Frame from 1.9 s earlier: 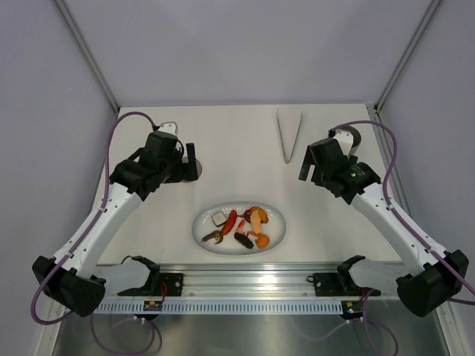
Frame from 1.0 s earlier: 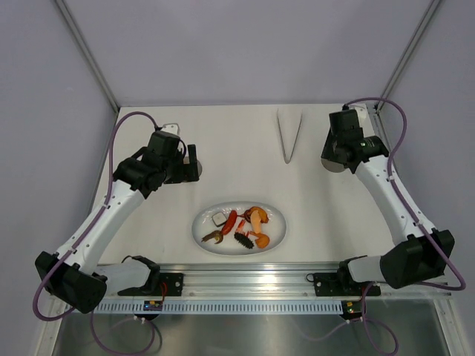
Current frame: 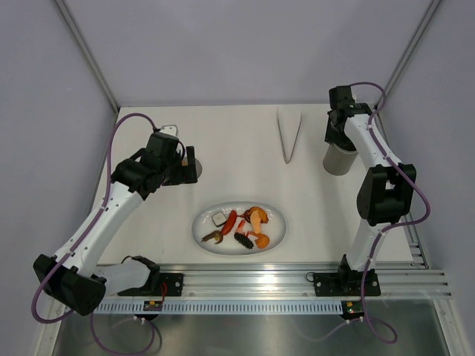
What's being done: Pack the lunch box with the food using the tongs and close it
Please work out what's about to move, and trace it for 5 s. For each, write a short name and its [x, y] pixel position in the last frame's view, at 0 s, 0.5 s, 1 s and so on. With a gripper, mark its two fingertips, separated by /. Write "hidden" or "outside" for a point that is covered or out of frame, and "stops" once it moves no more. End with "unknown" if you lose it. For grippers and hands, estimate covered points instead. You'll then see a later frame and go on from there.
gray cylindrical lunch box: [341, 154] [343, 164] [328, 185] [318, 191] [313, 191] stops
robot's right gripper: [332, 143]/[338, 144] [333, 148]/[333, 148] [316, 171]/[316, 171] [308, 179]/[308, 179] [298, 180]/[303, 180] [290, 168]/[309, 169] [276, 133]/[301, 133] [278, 143]/[300, 143] [279, 149]/[301, 150] [279, 150]/[300, 152] [278, 142]/[298, 144]

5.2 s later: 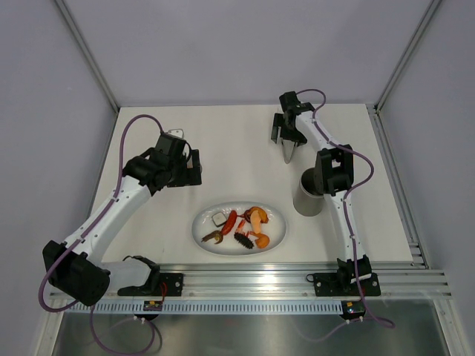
metal tongs: [289, 135] [289, 135] [288, 135] [285, 132] [283, 132] [282, 159] [282, 185] [282, 200] [282, 210] [280, 223] [273, 230]
robot's right gripper: [278, 143]/[298, 145] [278, 143]/[298, 145] [281, 141]/[296, 143] [283, 142]/[287, 143] [270, 137]/[274, 138] [273, 174]/[278, 174] [277, 194]/[282, 193] [276, 205]/[286, 204] [277, 209]/[288, 208] [274, 231]/[287, 229] [267, 233]/[280, 231]

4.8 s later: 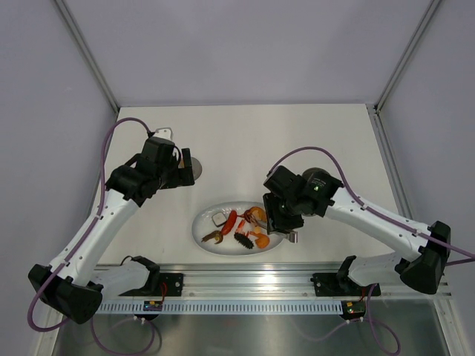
metal tongs: [275, 228] [269, 232] [267, 231] [271, 225] [289, 204] [306, 188] [305, 191] [309, 196] [315, 202] stops
pale orange salmon slice: [255, 222] [255, 221] [254, 216] [257, 206] [277, 177] [300, 153] [302, 159] [308, 166] [315, 171] [316, 176] hidden
robot's left gripper: [163, 179]/[191, 176] [164, 179]/[192, 176] [165, 180]/[193, 177] [166, 180]/[194, 177] [170, 181]/[198, 178] [171, 181]/[199, 178] [172, 180]/[199, 178] stops
robot's right gripper: [269, 232]/[282, 230] [264, 237]/[277, 235] [262, 239]/[272, 237] [265, 230]/[275, 228] [284, 208]/[294, 207] [301, 190]/[311, 192] [299, 193]/[309, 196] [302, 199]/[312, 202] [309, 203]/[319, 206] stops

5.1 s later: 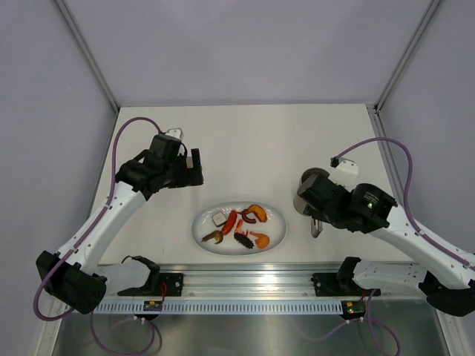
metal tongs: [316, 205] [307, 191] [290, 194] [279, 219] [273, 226] [269, 225] [269, 221] [272, 223] [276, 223] [278, 224] [283, 220]
robot's right gripper: [309, 205]/[320, 208] [302, 190]/[307, 191] [285, 193]/[290, 192] [275, 228]/[281, 226] [270, 236]/[281, 231] [268, 236]/[282, 229] [268, 231]/[282, 224] [271, 232]/[284, 225] [273, 233]/[284, 224] [276, 231]/[285, 225] [282, 227]/[290, 221]

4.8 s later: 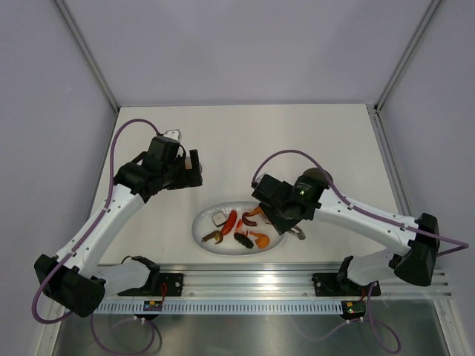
metal tongs: [281, 222] [289, 215] [296, 203] [304, 190] [313, 193] [319, 201] [321, 208] [321, 208] [318, 195] [296, 211] [290, 232]
orange chicken wing: [259, 213] [263, 201] [275, 179] [286, 158] [299, 157] [307, 164] [310, 173] hidden hidden hidden hidden
robot's right gripper: [280, 228]/[288, 222] [286, 219]/[294, 214] [289, 195]/[299, 191] [301, 187]/[311, 186] [309, 194]/[320, 194] [315, 201]/[326, 202] [318, 208]/[328, 210] [315, 209]/[331, 210] [318, 197]/[320, 197] [292, 210]/[295, 209] [289, 242]/[294, 239]

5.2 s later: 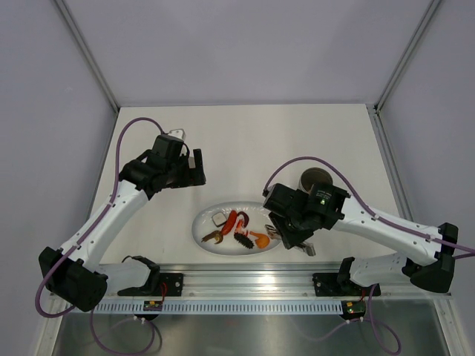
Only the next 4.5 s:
metal tongs: [290, 240] [282, 243] [279, 243] [278, 244] [279, 242] [283, 228] [293, 200] [301, 197] [308, 201] [315, 203]
orange chicken drumstick: [260, 240] [260, 240] [261, 238] [261, 238] [262, 234] [266, 216] [277, 173] [289, 166] [301, 171] [311, 173]
robot's right gripper: [286, 245]/[293, 241] [279, 248]/[291, 240] [276, 251]/[290, 242] [276, 253]/[290, 243] [278, 251]/[288, 244] [282, 233]/[292, 227] [289, 203]/[301, 200] [295, 199]/[307, 198] [304, 202]/[316, 203] [313, 204]/[325, 206]

